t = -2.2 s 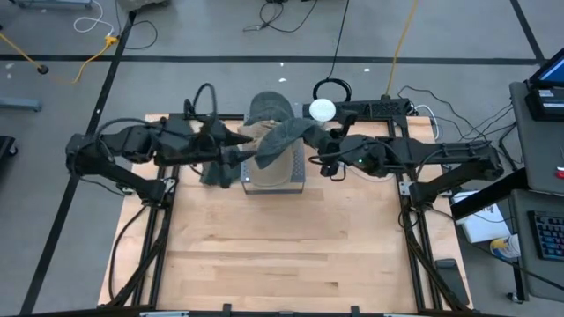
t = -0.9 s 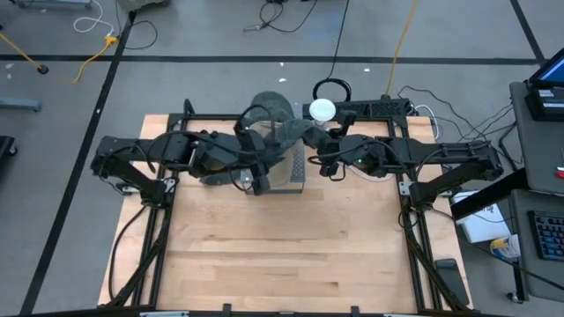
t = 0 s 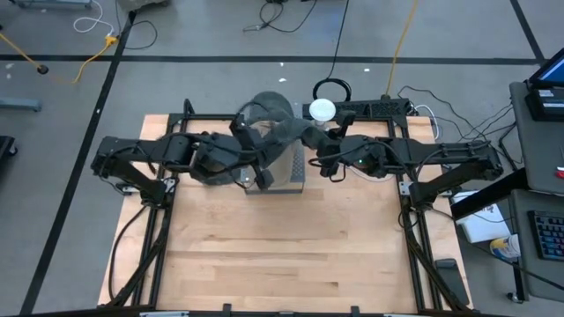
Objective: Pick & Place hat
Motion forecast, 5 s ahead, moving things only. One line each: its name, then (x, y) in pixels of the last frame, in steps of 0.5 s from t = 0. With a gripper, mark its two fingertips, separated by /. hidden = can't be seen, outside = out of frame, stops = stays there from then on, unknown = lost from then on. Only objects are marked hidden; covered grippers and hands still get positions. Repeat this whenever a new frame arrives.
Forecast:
dark gray cap: (284, 140) (271, 112) (272, 94) (274, 77) (279, 74) (277, 87) (276, 97) (273, 103) (271, 108) stops
robot's left gripper: (281, 142)/(282, 143) (257, 96)/(257, 96) (244, 72)/(244, 72) (256, 46)/(256, 46) (264, 50)/(264, 50) (266, 68)/(266, 68) (270, 88)/(270, 88) (265, 98)/(265, 98) (268, 108)/(268, 108) (264, 125)/(264, 125) (264, 125)/(264, 126)
robot's right gripper: (313, 133)/(314, 131) (315, 121)/(318, 114) (316, 134)/(321, 127) (316, 143)/(321, 136) (316, 143)/(321, 136) (320, 139)/(325, 132) stops

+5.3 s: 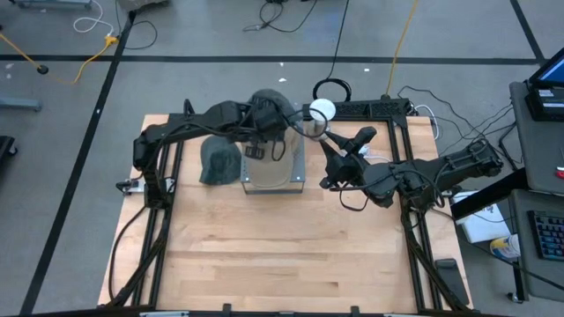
robot's left gripper: (267, 122)/(267, 128) (258, 95)/(260, 102) (258, 107)/(260, 114) (261, 104)/(264, 111) (236, 105)/(239, 112) (222, 129)/(223, 136) (219, 128)/(222, 141) (212, 162)/(214, 175) (209, 182)/(209, 195) (214, 182)/(214, 194) (222, 175)/(223, 188)

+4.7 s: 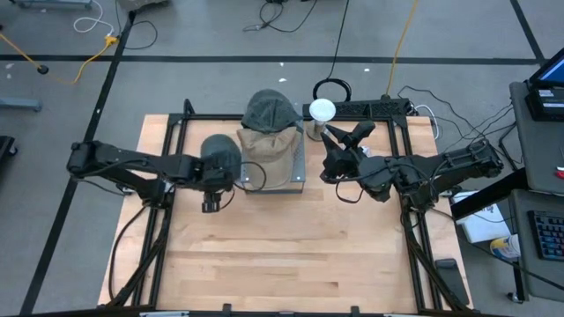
dark green cap: (220, 160) (220, 160) (220, 160) (220, 160) (220, 161) (217, 155) (218, 144) (231, 139) (243, 134) (256, 136) (270, 147)
robot's left gripper: (219, 181)/(219, 193) (220, 171)/(223, 184) (209, 167)/(220, 172) (199, 168)/(211, 171) (204, 173)/(208, 174) (206, 165)/(206, 165) (198, 140)/(198, 140) (191, 120)/(191, 120) (215, 118)/(215, 118) (228, 142)/(228, 142) (240, 152)/(240, 152)
robot's right gripper: (321, 132)/(326, 126) (317, 132)/(322, 125) (318, 132)/(322, 125) (318, 132)/(322, 125) (315, 134)/(320, 127) (311, 141)/(314, 133) (311, 141)/(314, 133) (310, 140)/(314, 133) (302, 138)/(308, 129) (308, 117)/(312, 114) (304, 126)/(299, 129)

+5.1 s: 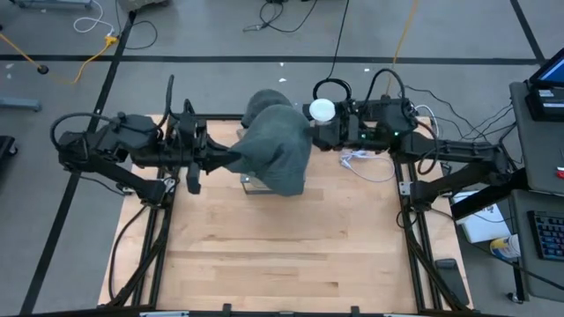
dark green cap: (272, 150) (278, 142) (289, 125) (296, 106) (295, 102) (295, 103) (293, 109) (285, 121) (262, 118) (256, 94) (263, 91)
robot's left gripper: (241, 153)/(241, 153) (241, 153)/(241, 154) (243, 136)/(246, 157) (252, 118)/(262, 141) (263, 115)/(269, 132) (265, 117)/(267, 122) (263, 118)/(263, 118) (247, 109)/(247, 110) (241, 87)/(241, 88) (239, 61)/(239, 61) (254, 51)/(254, 51)
robot's right gripper: (304, 129)/(299, 132) (305, 131)/(305, 131) (324, 106)/(324, 106) (329, 86)/(329, 87) (331, 84)/(330, 85) (330, 85)/(330, 85) (330, 88)/(329, 88) (321, 108)/(317, 112) (324, 148)/(318, 145) (332, 176)/(325, 169) (338, 189)/(330, 180)

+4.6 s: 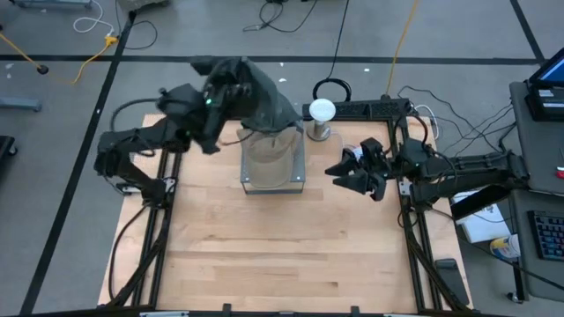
dark green cap: (254, 90) (265, 91) (267, 96) (269, 102) (270, 108) stops
robot's left gripper: (239, 57)/(240, 57) (255, 49)/(255, 49) (262, 51)/(262, 52) (263, 66)/(263, 66) (265, 82)/(265, 83) (270, 108)/(271, 109) (268, 124)/(268, 125) (262, 125)/(263, 126) (263, 122)/(265, 129) (264, 118)/(268, 129) (255, 105)/(258, 116)
robot's right gripper: (332, 180)/(325, 171) (340, 190)/(331, 181) (341, 192)/(332, 182) (342, 194)/(332, 184) (342, 194)/(332, 184) (342, 194)/(332, 184) (342, 193)/(332, 183) (341, 193)/(332, 183) (341, 193)/(332, 183) (341, 192)/(332, 182) (340, 190)/(331, 178)

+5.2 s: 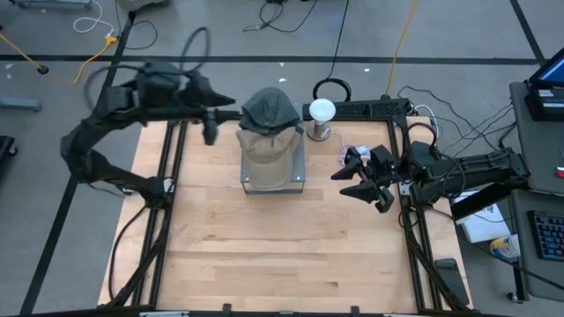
robot's left gripper: (237, 101)/(241, 112) (196, 104)/(198, 116) (186, 128)/(187, 139) (191, 141)/(191, 151) (203, 152)/(202, 162) (211, 159)/(211, 169) (215, 163)/(215, 173) (217, 163)/(217, 173) (218, 165)/(218, 174) stops
robot's right gripper: (340, 190)/(331, 178) (336, 194)/(329, 181) (334, 194)/(328, 180) (342, 190)/(337, 176) (354, 194)/(349, 181) (358, 195)/(353, 183) (358, 195)/(354, 182) (360, 191)/(356, 178) (353, 182)/(352, 172) (351, 175)/(352, 167) (351, 175)/(352, 167)

